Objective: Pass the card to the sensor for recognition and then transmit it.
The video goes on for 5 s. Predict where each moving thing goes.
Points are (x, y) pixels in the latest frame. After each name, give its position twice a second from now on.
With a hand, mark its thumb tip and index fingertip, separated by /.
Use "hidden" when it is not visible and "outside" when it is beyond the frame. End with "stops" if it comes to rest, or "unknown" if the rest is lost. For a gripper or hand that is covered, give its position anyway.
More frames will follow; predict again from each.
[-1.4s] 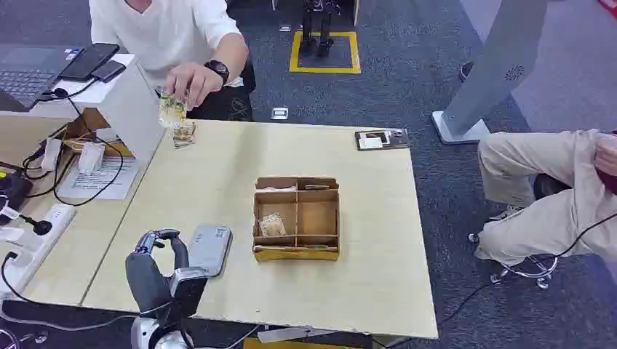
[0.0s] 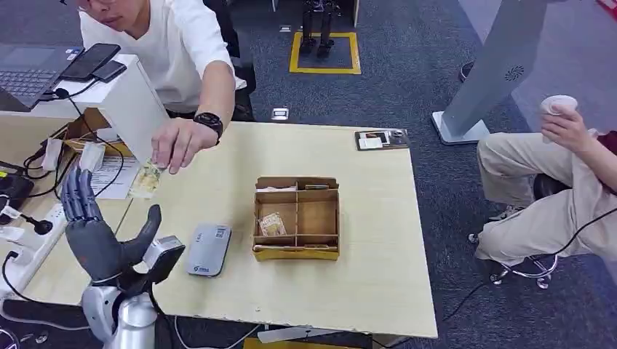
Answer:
yellow-green card: (148, 179) (123, 176) (99, 173) (80, 173) (71, 175) (69, 170) (78, 164) (125, 176) (149, 195) (161, 212) (172, 225)
white cup: (558, 116) (557, 118) (556, 120) (560, 122) (572, 124) (579, 131) (571, 148) (561, 160) (552, 168) (545, 176) (541, 181)
robot hand: (155, 207)/(87, 171) (130, 197)/(76, 167) (106, 187)/(65, 163) (86, 180)/(59, 162) (76, 178)/(62, 168) (72, 172)/(68, 165) (81, 166)/(80, 157) (123, 182)/(123, 174) (146, 199)/(146, 192) (159, 216)/(158, 209) (169, 229)/(168, 222)
human hand with wristwatch on the right: (154, 160)/(161, 167) (131, 156)/(133, 163) (107, 153)/(105, 159) (110, 149)/(106, 158) (153, 146)/(151, 159) (213, 155)/(217, 163) (225, 164)/(231, 168) (223, 165)/(229, 169) (222, 162)/(228, 166) (171, 96)/(163, 107) (112, 24)/(90, 46)
bystander's hand: (558, 108)/(543, 117) (556, 110)/(542, 118) (554, 112)/(541, 120) (557, 114)/(545, 122) (567, 117)/(556, 125) (575, 126)/(564, 134) (565, 145)/(556, 154) (555, 158)/(548, 166) (546, 166)/(541, 174) (539, 173)/(535, 182) (535, 178)/(533, 186)

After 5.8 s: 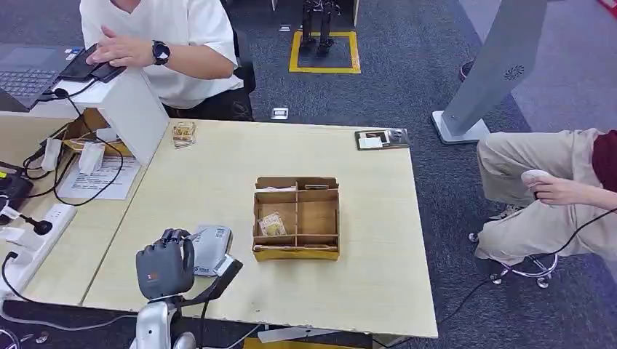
yellow-green card: (193, 236) (203, 240) (211, 244) (215, 245) (218, 246) (208, 235) (186, 227) (177, 197) (168, 167) (163, 142) (173, 136)
white cup: (538, 183) (537, 184) (538, 185) (544, 176) (550, 168) (572, 137) (567, 116) (550, 105) (532, 95) (525, 88) (560, 95)
robot hand: (187, 240)/(186, 233) (197, 245)/(197, 238) (206, 250)/(206, 243) (213, 252)/(211, 245) (219, 254)/(216, 247) (210, 244)/(209, 237) (183, 228)/(180, 223) (175, 199)/(170, 193) (166, 170)/(160, 163) (161, 148)/(150, 139) (173, 158)/(141, 140)
human hand with wristwatch on the right: (103, 28)/(87, 61) (105, 28)/(89, 60) (108, 28)/(92, 59) (108, 28)/(90, 58) (108, 29)/(89, 58) (109, 28)/(93, 57) (108, 33)/(91, 61) (133, 68)/(121, 89) (158, 102)/(151, 117) (178, 129)/(177, 137) (183, 124)/(182, 131)
bystander's hand: (532, 179)/(530, 188) (533, 180)/(531, 189) (535, 181)/(532, 190) (537, 173)/(536, 181) (540, 164)/(539, 173) (567, 132)/(556, 139) (580, 108)/(551, 112) (559, 97)/(534, 102) (538, 87)/(516, 92) (528, 80)/(509, 86) (561, 88)/(546, 95)

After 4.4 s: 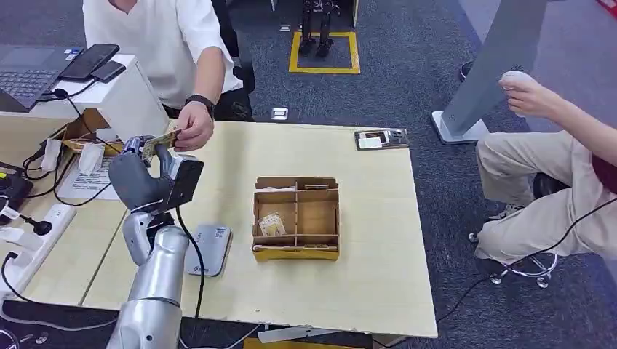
yellow-green card: (161, 143) (171, 138) (182, 132) (192, 129) (200, 134) (208, 140) (210, 141) (210, 141) (205, 141) (204, 141) (200, 140)
stack of cards: (184, 134) (184, 134) (184, 134) (184, 134) (182, 132) (180, 130) (181, 121) (197, 126) (200, 141) stops
white cup: (519, 87) (553, 94) (587, 101) (614, 106) hidden hidden hidden hidden hidden (612, 110) (608, 115)
robot hand: (159, 147)/(151, 139) (171, 156)/(143, 140) (182, 165)/(135, 140) (195, 177)/(130, 144) (213, 201)/(141, 158) (230, 225)/(151, 173) (263, 243)/(185, 179) (308, 275)/(252, 190) (322, 282)/(303, 225) (321, 280)/(324, 232) (317, 277)/(329, 235)
human hand with wristwatch on the right: (177, 130)/(175, 139) (182, 125)/(181, 132) (187, 119)/(186, 125) (189, 116)/(189, 121) (180, 124)/(184, 131) (171, 132)/(179, 140) (173, 118)/(176, 127) (186, 119)/(197, 130) (185, 140)/(200, 149) (189, 141)/(199, 150) (185, 140)/(198, 145)
bystander's hand: (522, 78)/(501, 84) (554, 86)/(538, 93) (587, 94)/(575, 102) (613, 100)/(604, 110) outside outside outside (616, 118)/(611, 126) (614, 97)/(604, 114) (609, 100)/(598, 107) (604, 104)/(592, 110)

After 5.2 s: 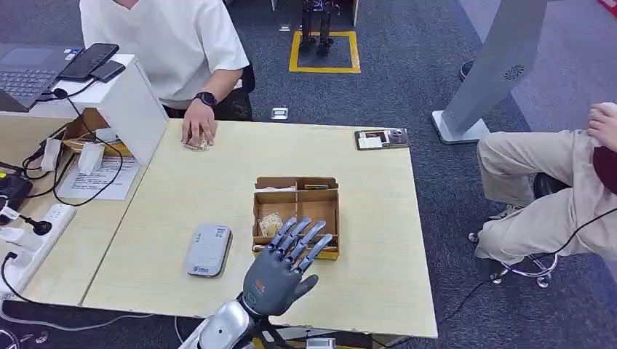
white cup: (606, 118) (598, 126) (591, 131) (593, 131) (593, 134) (593, 136) (591, 137) (587, 139) (582, 139) stops
robot hand: (316, 277)/(331, 236) (311, 277)/(330, 238) (307, 276)/(325, 233) (296, 274)/(311, 226) (280, 264)/(287, 215) (267, 256)/(268, 207) (268, 259)/(272, 210) (275, 263)/(283, 220) (280, 261)/(287, 235) (281, 263)/(287, 245) (284, 271)/(293, 234)
human hand with wristwatch on the right: (184, 142)/(196, 145) (188, 144)/(203, 147) (186, 147)/(202, 146) (183, 144)/(199, 147) (198, 143)/(207, 148) (210, 142)/(214, 149) (209, 143)/(213, 149) (209, 143)/(213, 149) (209, 142)/(213, 149) (202, 127)/(203, 131) (162, 63)/(153, 60)
human hand on the left: outside (92, 28)/(74, 25) (75, 36)/(52, 30) (115, 39)/(102, 41) outside outside outside outside outside (104, 38)/(77, 29) (105, 39)/(84, 40)
bystander's hand: (603, 106)/(590, 111) (598, 114)/(581, 115) (593, 119)/(574, 121) (592, 119)/(573, 121) (592, 122)/(574, 124) (592, 125)/(574, 127) (590, 126)/(573, 128) (587, 130)/(568, 133) (583, 130)/(565, 133) stops

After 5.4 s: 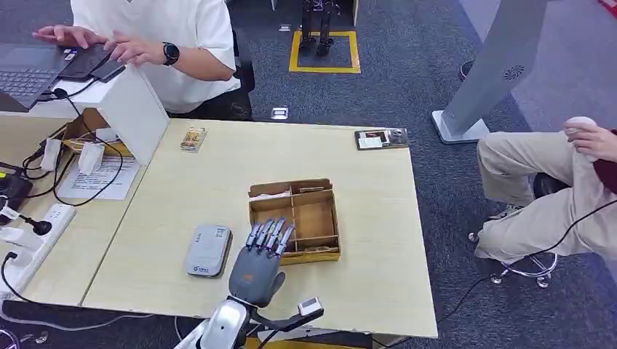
golden card: (274, 255) (273, 255) (272, 255) (271, 255) (269, 252) (266, 250) (265, 248) (268, 250) (271, 253) (256, 224) (235, 199)
white cup: (582, 134) (581, 136) (580, 137) (580, 139) (580, 138) (581, 138) (583, 136) (592, 126) (601, 116) (592, 107) (579, 102)
robot hand: (282, 274)/(292, 227) (277, 268)/(283, 221) (271, 263)/(274, 216) (265, 257)/(266, 216) (263, 252)/(265, 235) (265, 252)/(268, 233) (267, 252)/(271, 233) (270, 254)/(274, 240) (273, 256)/(276, 247) (251, 230)/(247, 223) (227, 207)/(219, 202)
human hand with wristwatch on the right: (117, 34)/(104, 48) (116, 36)/(104, 49) (116, 38)/(105, 49) (115, 40)/(104, 50) (112, 40)/(99, 52) (115, 40)/(103, 50) (117, 40)/(106, 49) (117, 40)/(106, 49) (117, 40)/(106, 48) (117, 40)/(106, 49) (143, 78)/(146, 87)
bystander's hand: (582, 125)/(565, 126) (581, 127)/(564, 129) (580, 129)/(563, 132) (580, 130)/(562, 134) (581, 129)/(564, 133) (581, 130)/(564, 134) (583, 128)/(566, 132) (593, 118)/(576, 122) (603, 107)/(585, 112) (598, 99)/(576, 104) (588, 94)/(564, 100)

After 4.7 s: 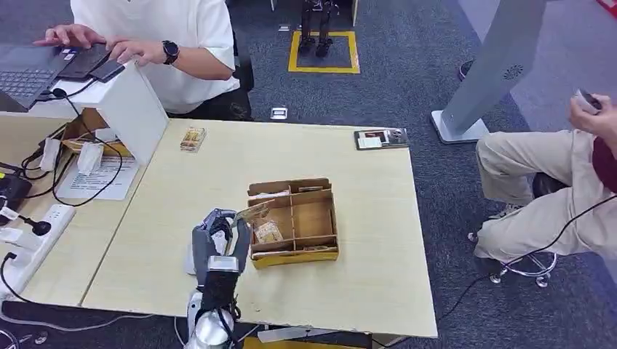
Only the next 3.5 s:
golden card: (250, 212) (226, 190) (206, 171) (202, 161) (193, 149) (195, 143) stops
white cup: (588, 104) (574, 100) (562, 98) (544, 92) (544, 87) (567, 95) (583, 103) (580, 111)
robot hand: (242, 220)/(235, 213) (217, 199)/(209, 195) (198, 180)/(188, 178) (194, 170)/(184, 168) (187, 160)/(176, 157) (190, 159)/(169, 153) (179, 173)/(130, 171) (152, 189)/(102, 190)
human hand with wristwatch on the right: (117, 40)/(106, 49) (161, 103)/(172, 112) (200, 155)/(222, 161) (211, 151)/(218, 158) (204, 140)/(208, 148) (203, 132)/(207, 139) (189, 125)/(197, 129) (192, 133)/(199, 139)
bystander's hand: (597, 96)/(573, 101) (582, 93)/(558, 99) (570, 91)/(546, 96) (551, 83)/(527, 91) (555, 78)/(519, 92) (579, 87)/(539, 102) (596, 95)/(556, 109) (593, 104)/(556, 115)

